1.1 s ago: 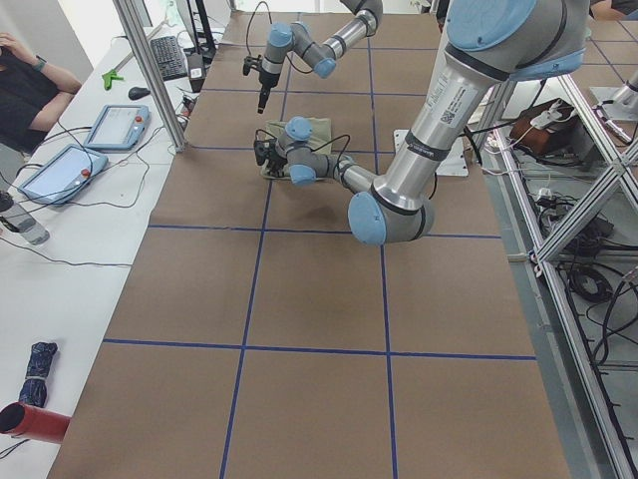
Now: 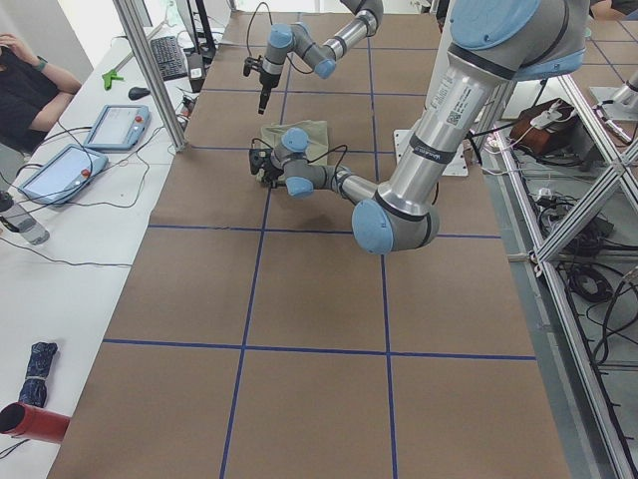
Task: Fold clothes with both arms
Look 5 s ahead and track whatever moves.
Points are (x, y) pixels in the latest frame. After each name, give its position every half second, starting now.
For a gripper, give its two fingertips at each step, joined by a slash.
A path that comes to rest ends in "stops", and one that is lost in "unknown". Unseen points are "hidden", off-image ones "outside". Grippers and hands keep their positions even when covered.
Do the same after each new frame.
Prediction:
robot's left gripper: (264, 181)/(264, 181) (262, 184)/(262, 179) (258, 200)/(260, 178) (242, 234)/(254, 212) (224, 303)/(244, 278) (241, 358)/(257, 324) (269, 358)/(278, 321) (271, 343)/(280, 307) (272, 342)/(281, 306) stops
robot's right gripper: (261, 114)/(264, 102) (261, 114)/(264, 101) (261, 103)/(262, 91) (270, 61)/(267, 50) (291, 27)/(288, 18) (309, 12)/(306, 4) (316, 1)/outside (325, 2)/outside stops

